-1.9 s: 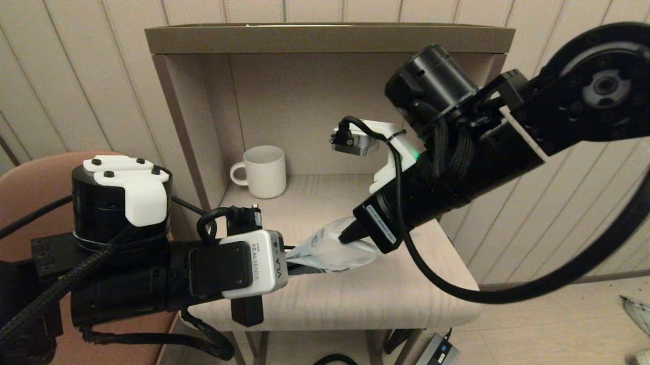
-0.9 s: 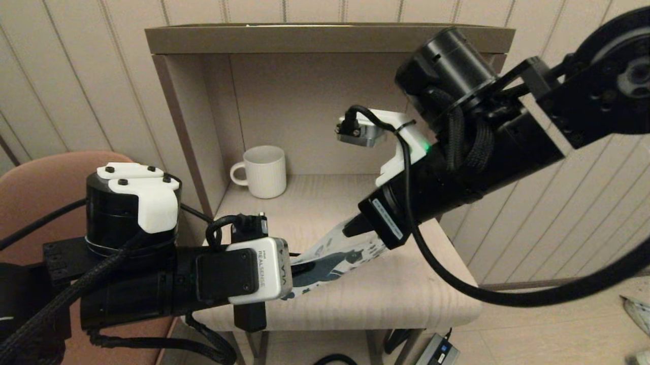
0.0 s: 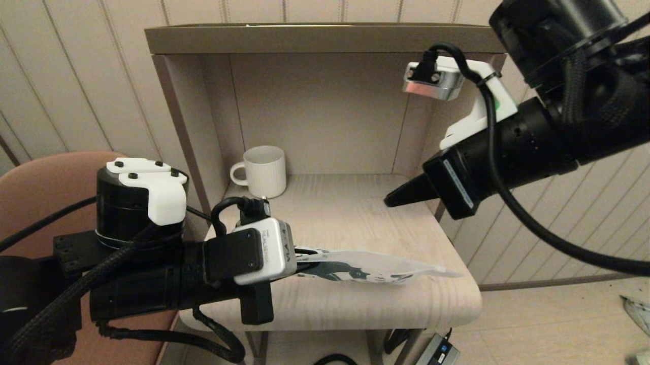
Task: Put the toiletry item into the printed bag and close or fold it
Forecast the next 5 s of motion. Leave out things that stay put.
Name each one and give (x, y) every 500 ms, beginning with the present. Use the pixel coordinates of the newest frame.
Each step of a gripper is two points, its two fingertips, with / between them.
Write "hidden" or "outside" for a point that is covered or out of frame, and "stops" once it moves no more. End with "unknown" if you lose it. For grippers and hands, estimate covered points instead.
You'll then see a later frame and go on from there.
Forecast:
horse-print zipper bag: (364, 267) (361, 231) (361, 229) (363, 218) (368, 219) (372, 222) (378, 228) (385, 238) (391, 240) (394, 248) (395, 255)
robot's left gripper: (318, 253)/(318, 255) (328, 224)/(328, 225) (318, 223)/(319, 224) (323, 216)/(323, 217) (330, 220)/(331, 221) (329, 221)/(330, 222) (331, 226)/(332, 227) (332, 240)/(332, 242) (332, 238)/(332, 240) (332, 244)/(332, 246) (332, 253)/(332, 255)
robot's right gripper: (385, 205)/(386, 204) (434, 200)/(441, 194) (484, 203)/(500, 186) (472, 221)/(485, 200) (476, 198)/(470, 179) (472, 205)/(464, 178) (483, 208)/(468, 178) (525, 196)/(484, 170) (521, 222)/(460, 183) (504, 220)/(456, 184) (489, 254)/(454, 202)

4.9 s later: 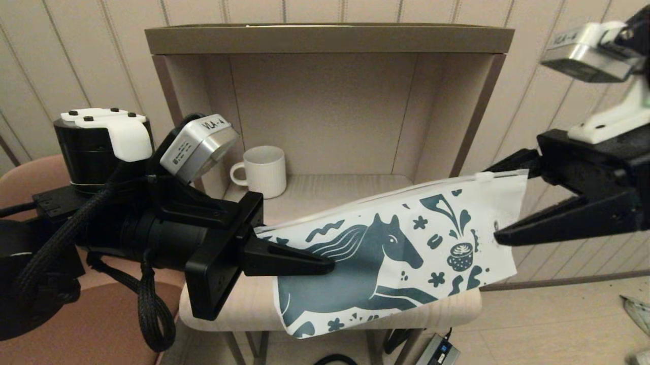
horse-print zipper bag: (394, 254) (398, 255) (399, 255) (397, 254) (396, 253) (396, 254) (395, 254) (397, 253) (388, 255) (381, 255) (383, 251)
robot's right gripper: (495, 238)/(457, 190) (473, 259)/(444, 207) (485, 230)/(449, 188) (480, 242)/(442, 197) (478, 234)/(440, 189) (470, 241)/(431, 194) (470, 242)/(433, 196) (472, 245)/(434, 199) (456, 227)/(439, 205) (448, 216)/(447, 214) (451, 216)/(450, 214)

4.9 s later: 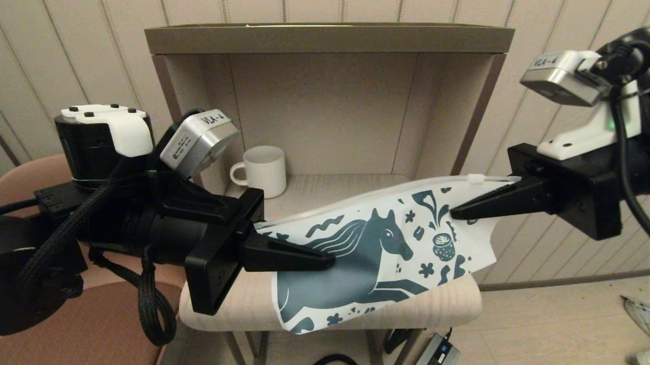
horse-print zipper bag: (383, 251) (381, 250) (379, 241) (380, 261) (356, 280) (341, 284) (334, 278) (320, 271) (334, 273) (329, 269) (306, 273)
robot's left gripper: (332, 249)/(332, 250) (337, 241)/(337, 246) (325, 208)/(322, 253) (300, 174)/(295, 227) (299, 171)/(293, 229) (303, 181)/(300, 215) (300, 183)/(299, 184) (302, 183)/(302, 184) (305, 189)/(305, 190) (311, 182)/(308, 204) (314, 178)/(310, 213)
robot's right gripper: (450, 215)/(449, 214) (452, 218)/(450, 216) (450, 223)/(449, 221) (454, 239)/(452, 237) (431, 267)/(430, 265) (405, 250)/(405, 248) (400, 255)/(399, 253) (377, 244)/(377, 242) (380, 256)/(380, 254) (368, 257)/(368, 254) (345, 261)/(345, 259)

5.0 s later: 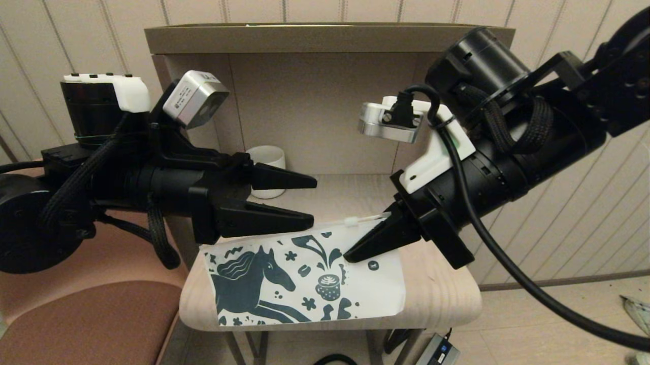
horse-print zipper bag: (306, 273) (296, 273) (291, 270) (291, 264) (290, 268) (289, 266) (288, 261) (305, 269) (292, 295) (280, 300) (279, 294)
robot's left gripper: (314, 178)/(310, 213) (321, 183)/(318, 220) (321, 186)/(316, 226) (319, 188)/(300, 238) (324, 193)/(305, 244) (328, 194)/(310, 243) (328, 197)/(312, 247) (329, 196)/(313, 246) (326, 195)/(307, 248) (324, 192)/(302, 248) (323, 195)/(301, 252)
robot's right gripper: (345, 261)/(345, 259) (335, 264)/(335, 261) (329, 259)/(329, 257) (328, 251)/(328, 249) (326, 259)/(326, 257) (321, 257)/(321, 255) (318, 252)/(318, 250) (334, 255)/(335, 253) (334, 287)/(333, 284) (320, 287)/(320, 284) (320, 283)/(320, 280)

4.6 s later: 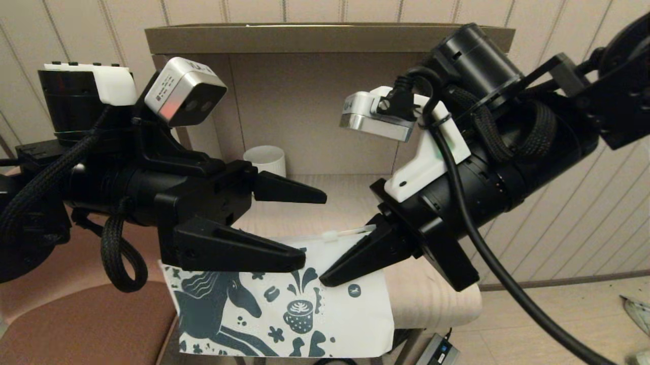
horse-print zipper bag: (280, 297) (279, 293) (282, 286) (284, 282) (285, 279) (291, 272) (312, 253) (323, 244) (312, 257) (298, 267) (293, 265)
robot's left gripper: (324, 192)/(302, 249) (323, 197)/(302, 254) (323, 198)/(302, 256) (320, 205)/(307, 240) (316, 215)/(315, 216) (314, 202)/(314, 203) (303, 179)/(303, 180) (305, 180)/(305, 181) (306, 180)/(306, 181) (309, 176)/(309, 176) (312, 169)/(308, 190)
robot's right gripper: (320, 287)/(320, 284) (321, 282)/(321, 279) (320, 277)/(320, 275) (318, 276)/(318, 273) (317, 271)/(317, 268) (329, 257)/(329, 254) (358, 241)/(359, 239) (359, 237)/(359, 234) (352, 234)/(352, 231) (341, 241)/(341, 238) (336, 241)/(337, 238)

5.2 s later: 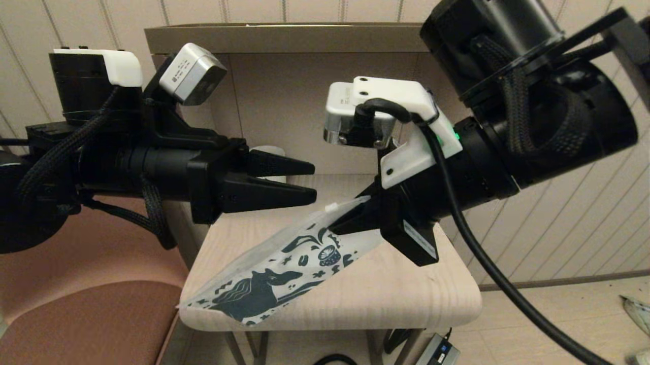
horse-print zipper bag: (290, 264) (284, 258) (277, 253) (271, 247) (271, 246) (271, 245) (271, 244) (271, 244) (270, 244) (268, 242) (266, 241)
robot's left gripper: (313, 165)/(313, 188) (316, 171)/(317, 203) (315, 173)/(317, 213) (314, 169)/(323, 206) (315, 169)/(327, 206) (315, 168)/(327, 207) (313, 168)/(327, 206) (309, 162)/(324, 198) (310, 164)/(323, 197) (315, 180)/(316, 181) (315, 180)/(316, 181)
robot's right gripper: (328, 233)/(329, 230) (322, 225)/(322, 223) (317, 224)/(318, 222) (312, 220)/(313, 217) stops

